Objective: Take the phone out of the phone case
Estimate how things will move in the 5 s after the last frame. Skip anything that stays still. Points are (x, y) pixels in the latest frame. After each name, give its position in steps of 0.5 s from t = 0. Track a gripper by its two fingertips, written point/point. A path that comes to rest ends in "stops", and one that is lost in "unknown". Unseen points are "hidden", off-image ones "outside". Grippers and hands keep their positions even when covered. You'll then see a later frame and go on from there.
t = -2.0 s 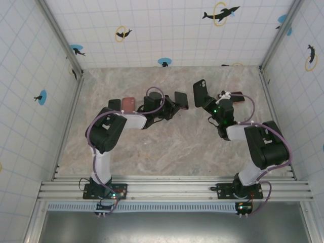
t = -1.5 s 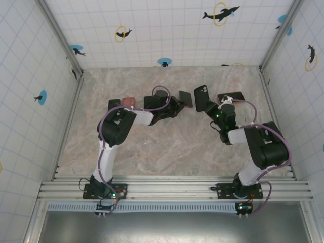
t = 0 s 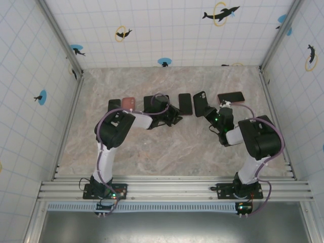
robot's left gripper: (182, 118)/(185, 113) (179, 112)/(183, 107) (165, 109)/(171, 104) (152, 108)/(165, 102) (136, 93)/(152, 89) (129, 90)/(144, 84) (133, 92)/(147, 87) (134, 92)/(148, 87) (134, 94)/(148, 89) (135, 95)/(149, 90) (137, 96)/(151, 91)
robot's right gripper: (204, 106)/(204, 107) (202, 105)/(202, 105) (200, 105)/(203, 108) (203, 102)/(211, 106) (219, 92)/(236, 97) (230, 88)/(244, 98) (230, 87)/(240, 100) (226, 90)/(235, 102) (227, 91)/(235, 104) (226, 91)/(235, 102) (227, 96)/(234, 105)

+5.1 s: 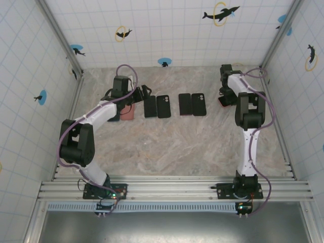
black phone with teal edge: (231, 98) (227, 98) (223, 97) (214, 94) (201, 90) (197, 90) (190, 89) (182, 84) (178, 82) (179, 81) (179, 79)
pink phone case: (231, 99) (227, 98) (223, 97) (214, 95) (201, 91) (197, 90) (190, 90) (182, 85) (178, 82) (179, 82) (179, 79)
robot's left gripper: (137, 96)/(151, 91) (141, 96)/(154, 91) (161, 102)/(173, 97) (183, 100)/(194, 96) (191, 95)/(199, 93) (195, 94)/(197, 94) (192, 98)/(193, 98) (174, 88)/(175, 88) (173, 88)/(174, 87) (174, 87)/(174, 87) (171, 82)/(175, 78)
robot's right gripper: (227, 96)/(234, 105) (224, 99)/(232, 108) (220, 99)/(227, 109) (207, 85)/(214, 97) (198, 82)/(204, 94) (194, 83)/(200, 95) (195, 78)/(205, 92) (199, 81)/(205, 86) (187, 82)/(188, 83) (187, 75)/(187, 75) (188, 70)/(188, 71)

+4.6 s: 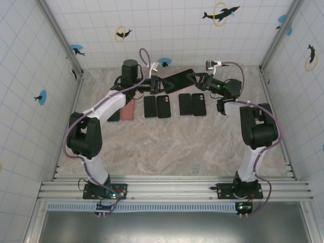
black phone with teal edge: (179, 81) (180, 78) (181, 75) (183, 74) (183, 74) (181, 73) (175, 68) stops
pink phone case: (179, 82) (180, 78) (181, 76) (183, 74) (183, 74) (181, 74) (175, 69) stops
robot's left gripper: (174, 87)/(174, 87) (169, 81)/(173, 75) (173, 80)/(176, 72) (173, 74)/(174, 70) (177, 71)/(177, 70) (176, 70)/(176, 69) (170, 64)/(170, 64) stops
robot's right gripper: (187, 74)/(187, 75) (190, 70)/(190, 70) (191, 75)/(191, 76) (193, 75)/(193, 76) (192, 75)/(191, 76) (188, 74)/(188, 79) (187, 78)/(187, 80) (183, 80)/(183, 81) (182, 80)/(182, 81) (181, 81)/(181, 82) (180, 85)/(180, 84)

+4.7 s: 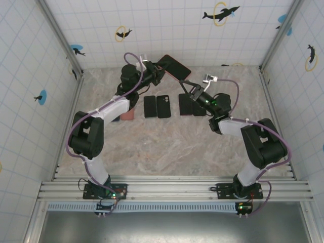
black phone with teal edge: (174, 68) (174, 69) (168, 78) (163, 86) (162, 90) stops
pink phone case: (174, 68) (173, 71) (168, 78) (163, 86) (162, 89) stops
robot's left gripper: (170, 64)/(170, 63) (169, 66)/(169, 65) (163, 68)/(164, 67) (162, 80)/(162, 80) (161, 85)/(161, 86) stops
robot's right gripper: (181, 81)/(181, 81) (180, 85)/(181, 85) (186, 88)/(191, 85) (186, 94)/(190, 85) (175, 105)/(175, 95) (169, 110)/(169, 103) (168, 108)/(168, 104) (168, 106)/(168, 104) (167, 99)/(167, 97) (170, 96)/(171, 91) (171, 108)/(172, 102)

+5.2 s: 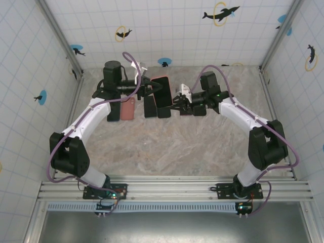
black phone with teal edge: (162, 92) (161, 92) (160, 88) (160, 85) (166, 92) (161, 82) (158, 70) (159, 68) (162, 70) (164, 75) (167, 82)
pink phone case: (162, 91) (161, 91) (160, 87) (160, 83) (166, 91) (161, 82) (158, 70) (159, 69) (162, 71) (164, 76) (167, 84)
robot's left gripper: (162, 86)/(162, 87) (161, 87)/(161, 87) (161, 82)/(161, 83) (161, 77)/(161, 78) (170, 90)/(169, 91) (161, 74)/(162, 74) (156, 63)/(156, 62) (156, 61)/(156, 61) (160, 63)/(160, 63) (162, 65)/(162, 64) (162, 76)/(163, 70)
robot's right gripper: (169, 108)/(169, 103) (169, 107)/(169, 105) (167, 101)/(167, 99) (163, 96)/(163, 95) (163, 81)/(163, 81) (175, 83)/(178, 80) (175, 81)/(177, 80) (174, 81)/(175, 81) (169, 76)/(170, 77) (170, 75)/(170, 76) (171, 86)/(171, 87)

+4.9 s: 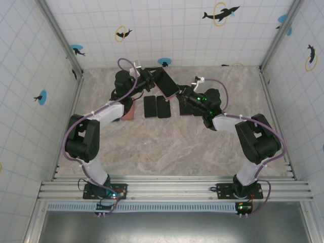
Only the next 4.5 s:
black phone with teal edge: (166, 83) (171, 82) (175, 79) (174, 79) (175, 81) (176, 81) (178, 76) (197, 80) (213, 92) (218, 100)
pink phone case: (166, 84) (171, 84) (175, 82) (175, 82) (176, 84) (180, 85) (192, 81) (217, 80) (234, 92) (239, 100)
robot's left gripper: (162, 73)/(162, 69) (160, 88)/(162, 78) (171, 96)/(172, 87) (176, 95)/(175, 87) (175, 91)/(174, 84) (175, 87)/(174, 86) (177, 81)/(177, 80) (196, 84)/(196, 83) (214, 97)/(214, 96) (218, 107)/(218, 106)
robot's right gripper: (171, 86)/(171, 86) (177, 85)/(177, 85) (179, 83)/(179, 83) (178, 84)/(179, 84) (179, 84)/(179, 84) (180, 86)/(180, 86) (193, 85)/(194, 85) (221, 83)/(221, 83) (238, 94)/(239, 95) (242, 102)/(243, 103)

